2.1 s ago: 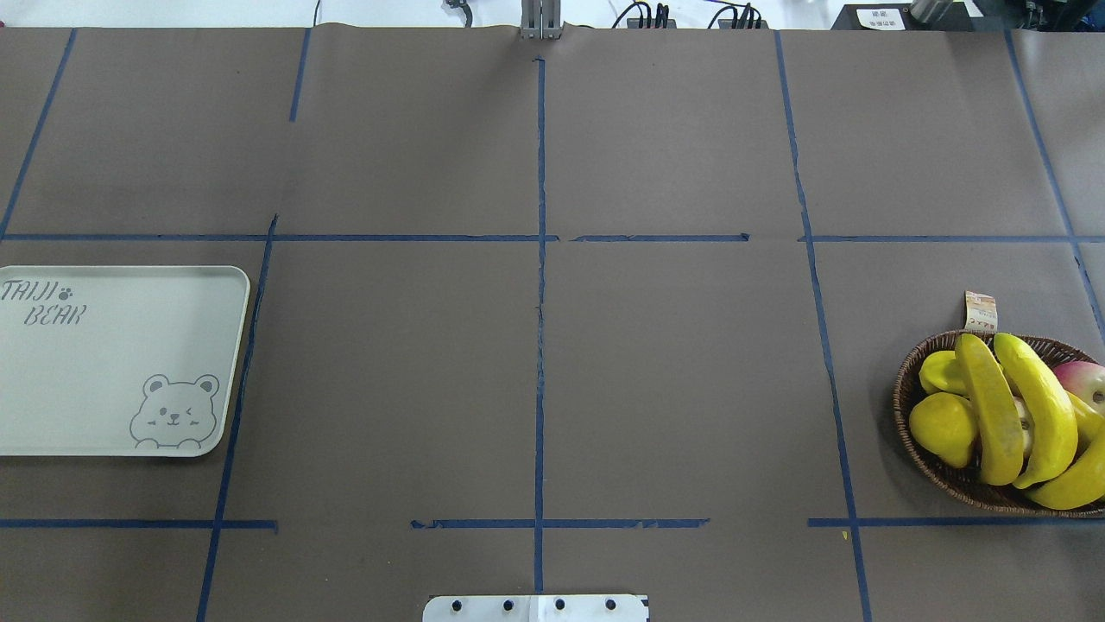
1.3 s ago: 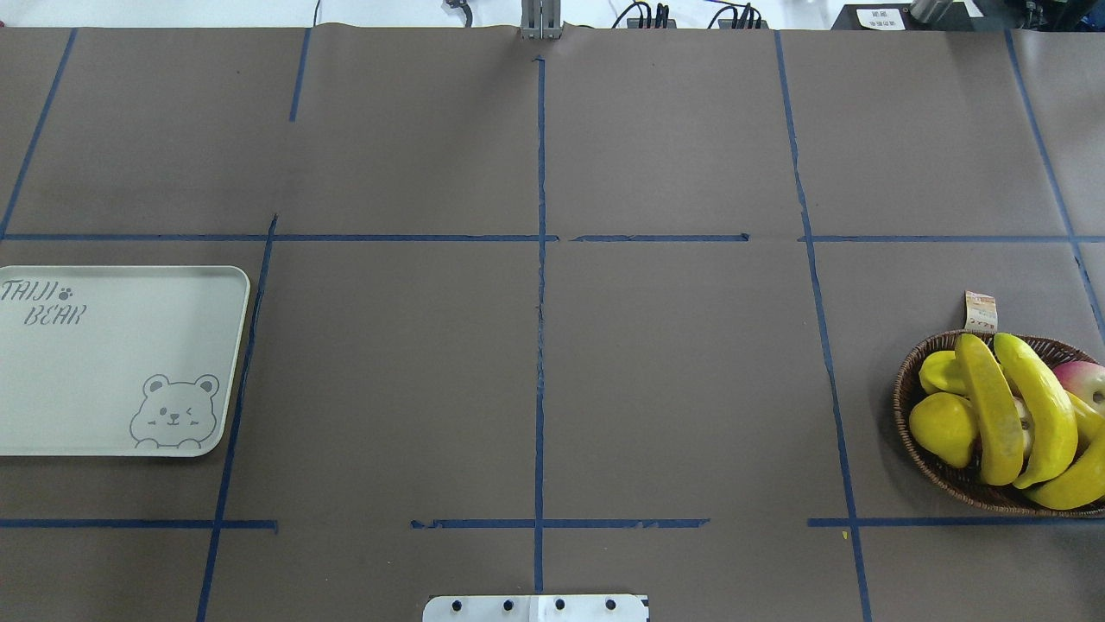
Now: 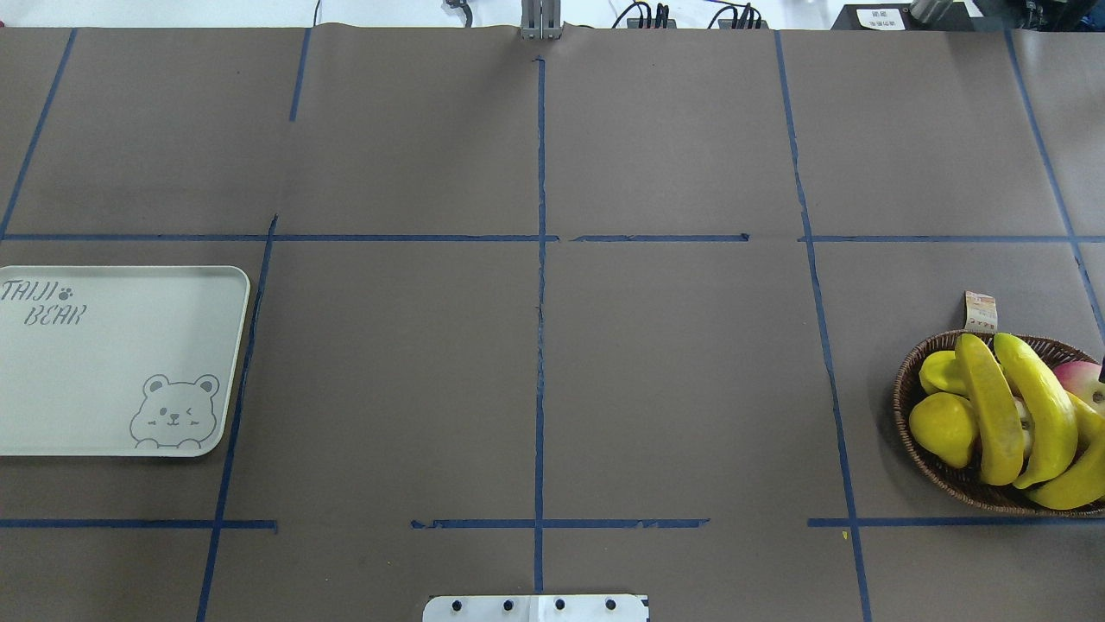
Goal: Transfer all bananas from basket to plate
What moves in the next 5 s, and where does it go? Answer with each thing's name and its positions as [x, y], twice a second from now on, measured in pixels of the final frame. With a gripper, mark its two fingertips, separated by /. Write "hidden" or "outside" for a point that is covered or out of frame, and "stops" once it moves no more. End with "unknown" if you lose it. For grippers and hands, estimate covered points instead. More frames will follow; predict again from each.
thick yellow banana: [1083, 470] [1083, 470] [1083, 470] [1086, 486] [1082, 496] [999, 429] [825, 355] [631, 364] [540, 370] [499, 377] [475, 391]
robot's left gripper: outside outside outside outside outside outside outside/[6, 241] [188, 255]/[210, 294] [358, 309]/[384, 346] [442, 378]/[463, 425] [468, 390]/[486, 437]
robot's right gripper: outside [1091, 389]/outside [1101, 406]/outside [1102, 409]/outside [1080, 405]/outside [973, 321]/[998, 335] [779, 274]/[802, 291] [620, 293]/[643, 310] [536, 311]/[560, 328] [518, 314]/[542, 332] [499, 329]/[524, 347]

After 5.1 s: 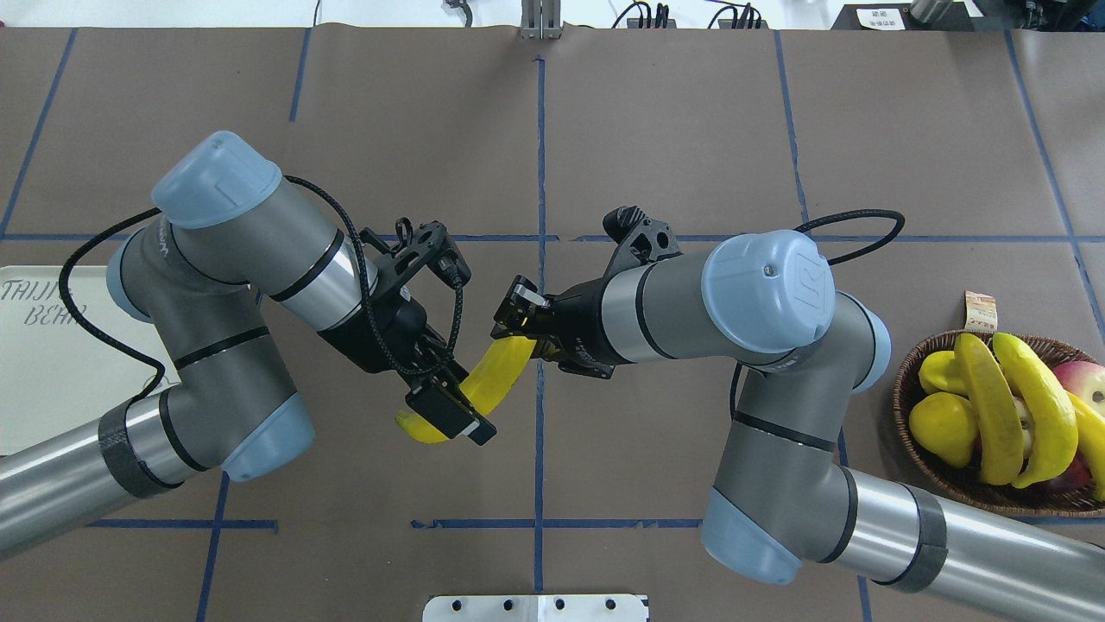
thick yellow banana: [473, 394] [472, 400] [477, 394] [476, 376] [421, 311] [277, 280] [119, 272] [33, 306] [7, 332] [10, 348] [12, 350]
robot's left gripper: [470, 391]/[487, 437] [477, 396]/[492, 433] [481, 404]/[490, 426] [479, 402]/[488, 420] [430, 334]/[442, 346] [281, 257]/[298, 259] [132, 287]/[152, 285] [5, 329]/[31, 328] [11, 351]/[37, 350] [13, 367]/[39, 368] [10, 373]/[35, 376]
robot's right gripper: [497, 331]/[522, 349] [494, 337]/[519, 355] [493, 334]/[518, 353] [477, 294]/[537, 340] [507, 274]/[566, 321] [581, 256]/[639, 306] [665, 281]/[735, 322] [707, 298]/[781, 331] stops

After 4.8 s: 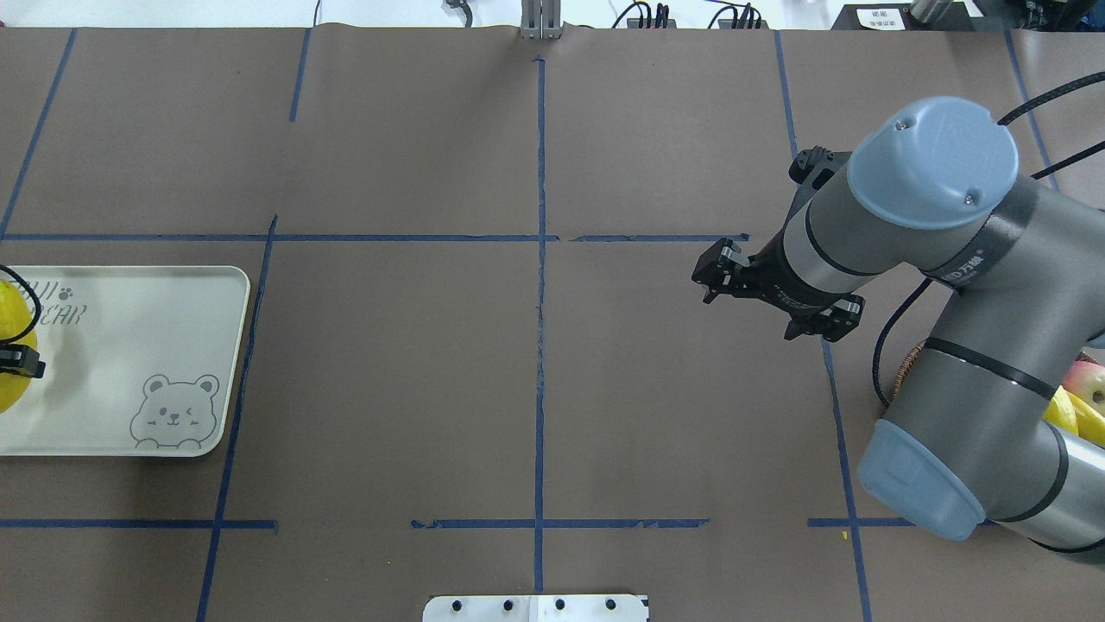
dull yellow banana: hidden hidden hidden [991, 408] [991, 408] [991, 408] [991, 408] [991, 408] [991, 403] [938, 382] [840, 346]
robot's left gripper: [10, 372]/[35, 374] [18, 367]/[42, 371] outside/[38, 355] outside/[33, 320] outside/[37, 315] outside/[39, 315] outside/[39, 317] outside/[38, 317] outside/[38, 318] outside/[40, 317] [12, 288]/[69, 297]
robot's right gripper: [710, 298]/[784, 330] [709, 298]/[783, 330] [708, 297]/[782, 330] [769, 330]/[849, 350] [900, 375]/[986, 378] [944, 389]/[1023, 386] [951, 429]/[1028, 420] [964, 443]/[1031, 434] [978, 441]/[1011, 437] [981, 427]/[1016, 424] [861, 374]/[892, 377]

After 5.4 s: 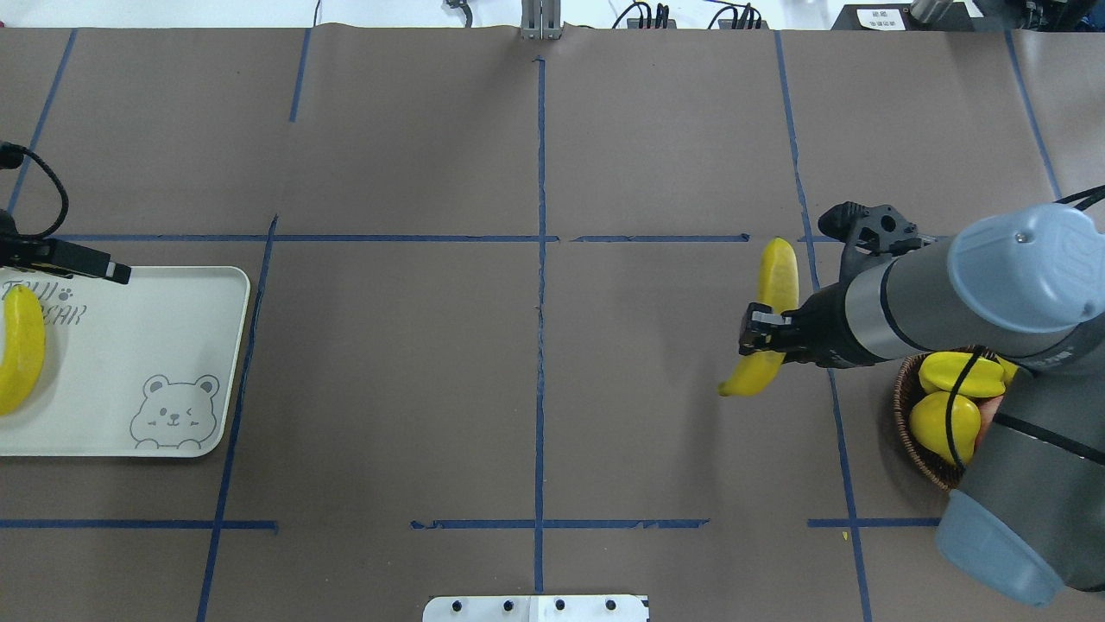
dull yellow banana: [770, 321] [686, 338] [602, 354] [532, 369] [529, 370] [528, 371] [528, 374] [527, 385] stops
robot's left gripper: [79, 271]/[131, 275] [220, 249]/[268, 239] [348, 274]/[398, 250] [446, 315]/[501, 284] [517, 366]/[574, 337] [530, 371]/[584, 344] [539, 363]/[584, 343] [535, 350]/[576, 338] [528, 345]/[567, 337] [539, 344]/[560, 339] [538, 342]/[560, 337]
robot's right gripper: [740, 345]/[769, 353] [627, 349]/[650, 358] [552, 385]/[574, 393] [504, 393]/[527, 402] [501, 394]/[523, 403] [500, 395]/[522, 404] [499, 401]/[522, 409] [498, 407]/[520, 415] [497, 410]/[520, 418] [497, 411]/[520, 418] [492, 402]/[530, 415]

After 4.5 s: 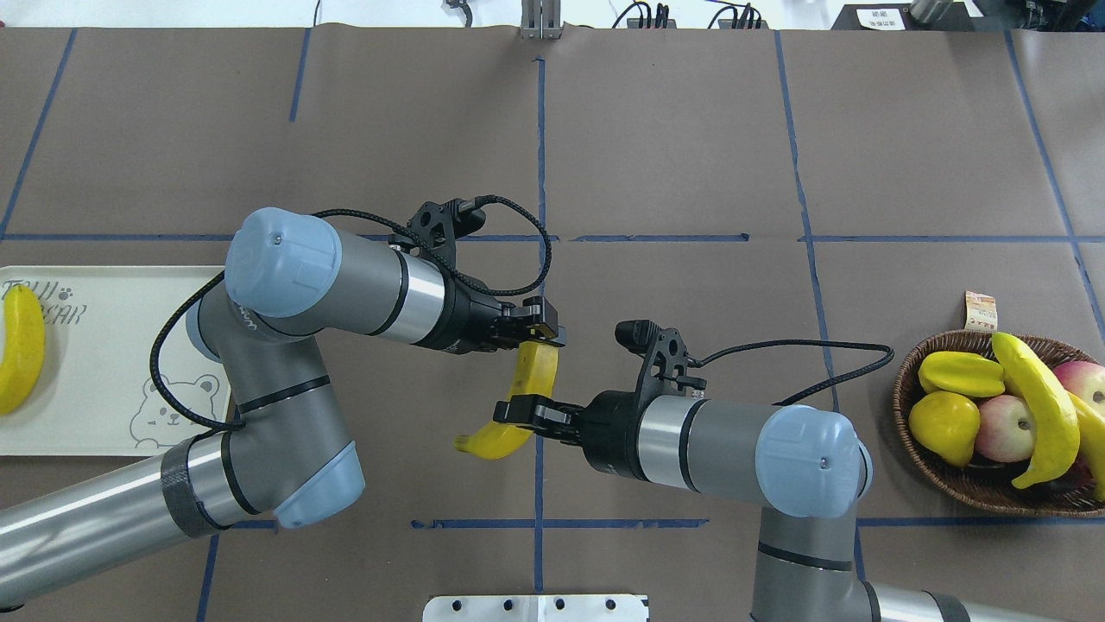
dull yellow banana: [527, 389] [527, 386] [477, 363] [421, 338] [357, 323] [273, 328] [177, 327] [104, 319] [65, 323] [48, 332] [49, 333]
robot's left gripper: [539, 344]/[560, 339] [538, 342]/[560, 337] [522, 327]/[543, 321] [456, 298]/[476, 291] [366, 274]/[387, 262] [264, 283]/[288, 270] [161, 296]/[186, 284] [91, 267]/[112, 254] [45, 282]/[65, 267] [35, 293]/[53, 277] [30, 299]/[51, 282]
robot's right gripper: [497, 411]/[520, 418] [492, 401]/[530, 415] [494, 388]/[551, 409] [523, 373]/[584, 396] [602, 327]/[666, 356] [688, 295]/[760, 318] [783, 281]/[860, 292] [797, 284]/[873, 293] stops

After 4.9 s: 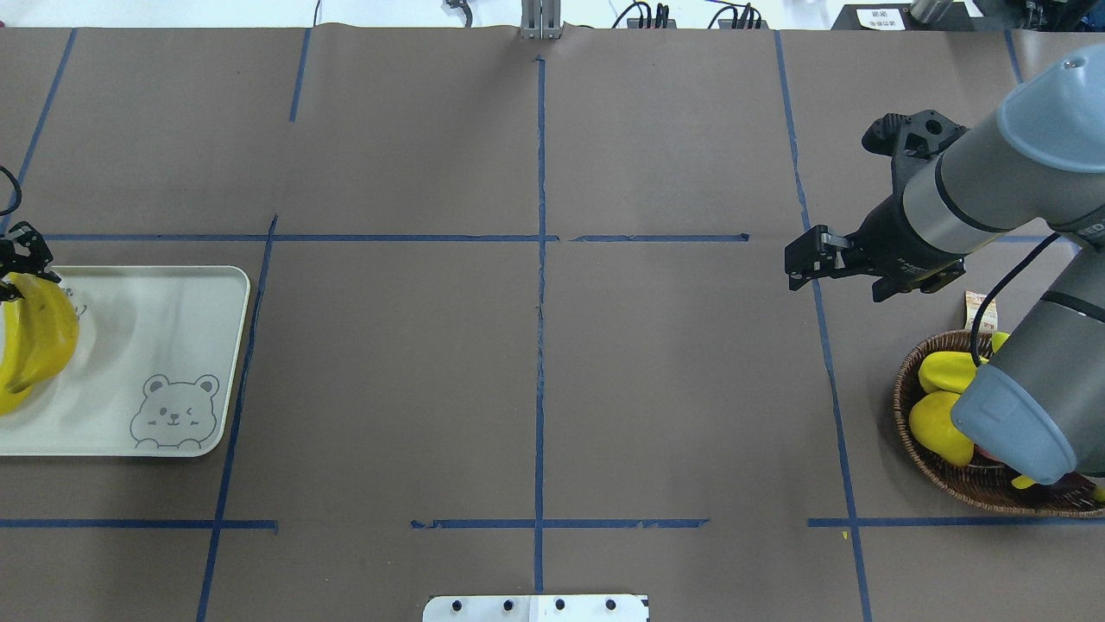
robot's left gripper: [32, 297]/[51, 281] [6, 314]/[60, 273] [22, 294]/[76, 252] [34, 268]/[94, 247] [44, 254]/[102, 249] [27, 268]/[80, 284] [18, 274]/[71, 291] stops
robot's right gripper: [793, 283]/[869, 293] [793, 282]/[869, 292] [797, 284]/[874, 294] [832, 302]/[912, 307] [939, 347]/[1022, 342] [983, 373]/[1060, 366] [1014, 393]/[1086, 389] [1025, 414]/[1098, 414] [1018, 429]/[1086, 428] [1014, 434]/[1074, 433] [1018, 432]/[1052, 431]

